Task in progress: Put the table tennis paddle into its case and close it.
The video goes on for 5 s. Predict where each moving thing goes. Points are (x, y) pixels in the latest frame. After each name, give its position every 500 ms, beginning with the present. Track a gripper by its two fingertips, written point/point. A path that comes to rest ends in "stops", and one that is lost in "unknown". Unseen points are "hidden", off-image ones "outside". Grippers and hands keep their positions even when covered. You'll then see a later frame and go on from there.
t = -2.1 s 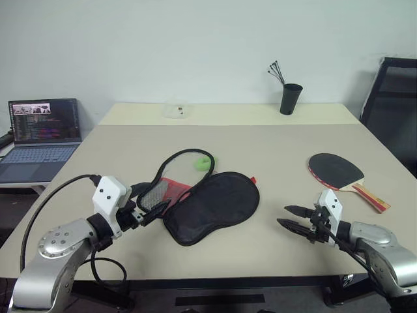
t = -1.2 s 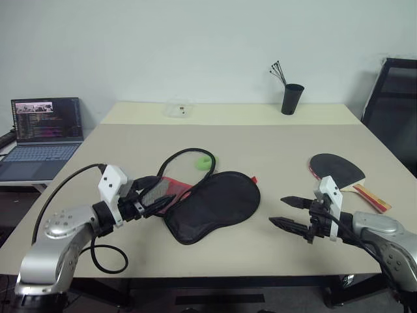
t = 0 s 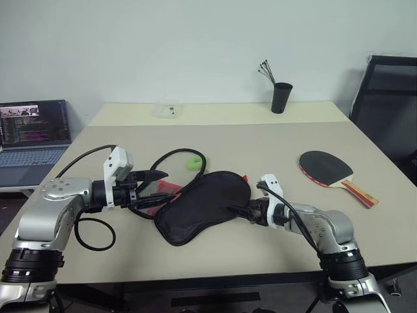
black and red paddle case: (192, 197) (200, 193) (209, 190) (219, 186) (219, 188) (219, 188) (217, 188) (213, 187) (217, 187) (234, 188) (233, 189)
left gripper: (168, 175)/(177, 195) (171, 178)/(179, 199) (174, 183)/(183, 204) (178, 187)/(186, 209) (183, 186)/(190, 209) (185, 185)/(192, 207) (185, 179)/(192, 201) (185, 180)/(191, 202) (185, 182)/(192, 203) (190, 183)/(195, 206) (193, 182)/(198, 205)
right gripper: (242, 203)/(227, 208) (244, 194)/(234, 198) (253, 181)/(247, 185) (262, 168)/(261, 171) (273, 152)/(264, 170) (278, 181)/(262, 190) (270, 192)/(252, 197) (255, 193)/(243, 198) (255, 195)/(253, 197) (278, 193)/(274, 196) (293, 184)/(281, 188)

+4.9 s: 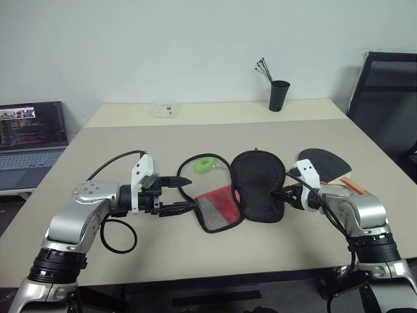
table tennis paddle: (330, 171) (330, 171) (327, 170) (325, 170) (324, 170) (319, 169) (295, 160) (267, 162) (254, 172) (254, 175) (255, 178)
left gripper: (192, 182)/(198, 205) (194, 183)/(199, 206) (218, 169)/(220, 194) (220, 169)/(223, 194) (218, 169)/(221, 194) (214, 171)/(218, 195) (204, 176)/(209, 200) (200, 178)/(206, 202) (201, 179)/(207, 203) (197, 178)/(204, 202) (190, 177)/(199, 200)
right gripper: (278, 189)/(270, 193) (350, 164)/(328, 170) (359, 182)/(338, 186) (347, 183)/(331, 190) (338, 183)/(324, 190) (329, 180)/(320, 184) (308, 174)/(298, 178) (280, 178)/(271, 181) (264, 187)/(255, 191) (263, 188)/(249, 192) (257, 186)/(238, 196)

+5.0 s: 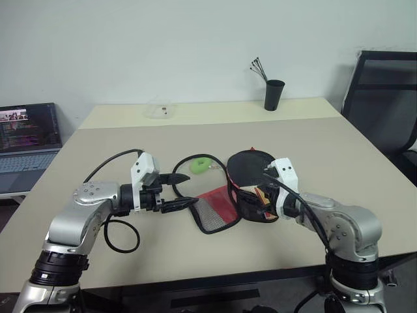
black and red paddle case: (228, 189) (228, 189) (232, 189) (240, 187) (260, 181) (260, 183) (261, 183) (260, 183) (258, 183) (254, 183) (245, 185)
table tennis paddle: (255, 178) (255, 178) (258, 178) (261, 178) (266, 179) (260, 179) (260, 179) (260, 178) (258, 178) (254, 178) (245, 180)
left gripper: (190, 177)/(199, 200) (166, 183)/(177, 202) (171, 198)/(172, 201) (202, 186)/(203, 189) (244, 161)/(245, 164) (259, 175)/(259, 177) (223, 164)/(223, 167) (219, 162)/(219, 165) (218, 161)/(218, 163) (208, 169)/(208, 172) (193, 186)/(193, 189)
right gripper: (257, 186)/(238, 196) (265, 183)/(251, 203) (273, 173)/(263, 197) (280, 175)/(269, 198) (293, 175)/(280, 196) (302, 173)/(285, 190) (293, 176)/(275, 184) (289, 182)/(270, 187) (288, 186)/(269, 189) (278, 189)/(266, 191) (259, 193)/(257, 195)

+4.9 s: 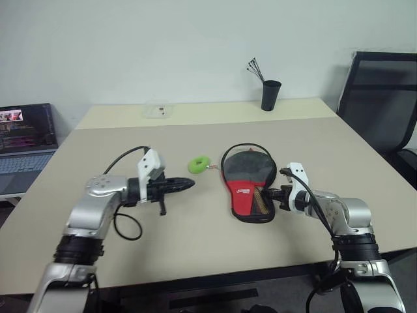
black and red paddle case: (250, 183) (225, 195) (225, 218) (229, 216) stops
table tennis paddle: (250, 178) (225, 188) (226, 208) (230, 206) stops
green ring zipper pull: (199, 165) (192, 164) (195, 173) (195, 174) (195, 175) (197, 174) (196, 174) (195, 173) (197, 173) stops
left gripper: (195, 181)/(195, 184) (186, 206)/(186, 209) (188, 215)/(188, 218) (189, 216)/(189, 219) (188, 201)/(188, 204) (182, 175)/(182, 178) (184, 167)/(194, 176) (186, 170)/(200, 181) (186, 171)/(200, 181) (195, 174)/(202, 181) (199, 176)/(200, 179)
right gripper: (265, 190)/(262, 193) (238, 203)/(237, 205) (239, 227)/(238, 230) (249, 223)/(247, 225) (260, 206)/(250, 218) (232, 207)/(228, 211) (224, 210)/(223, 212) (224, 211)/(223, 213) (224, 209)/(223, 211) (225, 208)/(224, 210) (227, 206)/(226, 208)

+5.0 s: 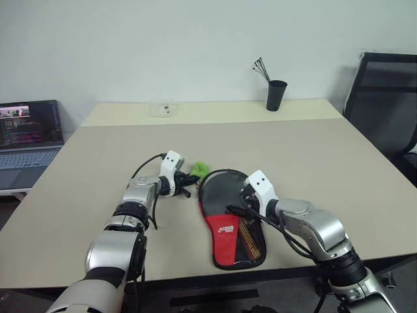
green ring zipper pull: (199, 171) (208, 158) (218, 155) (233, 153) (263, 157) (270, 174) (260, 171) (257, 170) stops
left gripper: (199, 176)/(200, 179) (207, 163)/(208, 166) (216, 158)/(218, 161) (230, 155)/(231, 158) (259, 160)/(261, 163) (267, 174)/(267, 177) (246, 165)/(254, 174) (225, 156)/(236, 172) (229, 176)/(238, 194) (230, 182)/(238, 199) (228, 182)/(237, 199)
right gripper: (227, 206)/(226, 208) (228, 213)/(227, 215) (229, 213)/(227, 215) (229, 214)/(228, 216) (231, 217)/(230, 218) (229, 217)/(228, 218) (228, 217)/(227, 219) (228, 216)/(227, 218) (256, 195)/(255, 197) (262, 178)/(256, 185) (258, 168)/(249, 178)

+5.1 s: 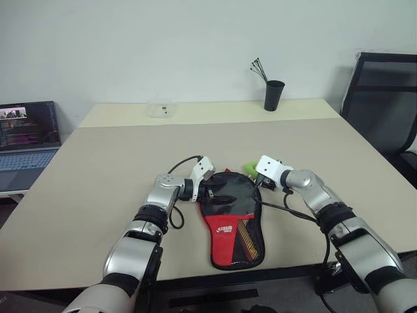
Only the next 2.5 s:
green ring zipper pull: (255, 170) (255, 170) (263, 179) (281, 202) (280, 259) (273, 277)
left gripper: (228, 182)/(237, 199) (235, 184)/(243, 202) (244, 186)/(253, 205) (248, 187)/(257, 206) stops
right gripper: (257, 168)/(248, 177) (253, 171)/(250, 175) (262, 180)/(260, 184) (283, 203)/(281, 206) (283, 263)/(281, 266) (280, 277)/(278, 281)

